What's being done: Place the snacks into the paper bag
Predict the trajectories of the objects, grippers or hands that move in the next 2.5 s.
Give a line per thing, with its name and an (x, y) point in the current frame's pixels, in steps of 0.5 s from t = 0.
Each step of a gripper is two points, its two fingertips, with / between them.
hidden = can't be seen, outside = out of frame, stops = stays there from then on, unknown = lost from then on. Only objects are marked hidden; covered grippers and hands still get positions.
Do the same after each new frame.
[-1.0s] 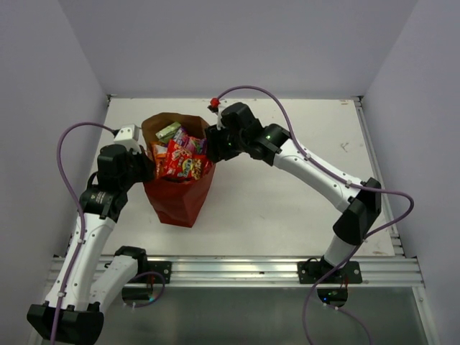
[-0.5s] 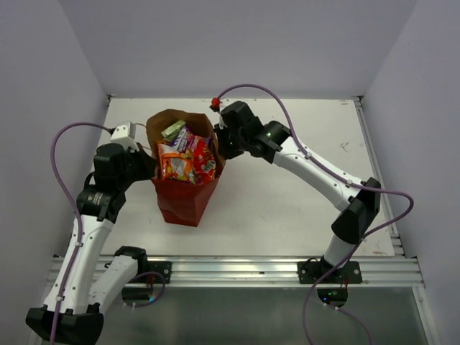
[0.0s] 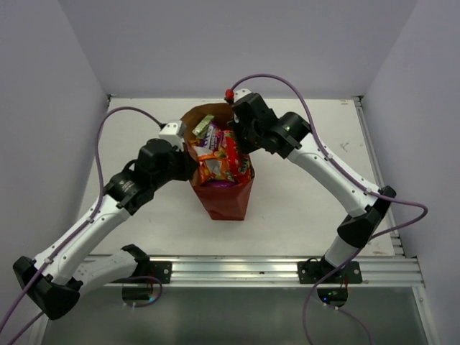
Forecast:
red paper bag filled with snacks: (220, 160) (231, 172) stops
robot's left gripper: (199, 163)/(199, 163) (207, 167)/(207, 167) (207, 167)/(207, 167) (202, 149)/(221, 151) (141, 129)/(165, 124) (121, 143)/(142, 138)
robot's right gripper: (240, 144)/(241, 144) (254, 157)/(254, 157) (258, 152)/(259, 152) (250, 144)/(279, 135) (310, 123)/(344, 125) (305, 141)/(335, 143)

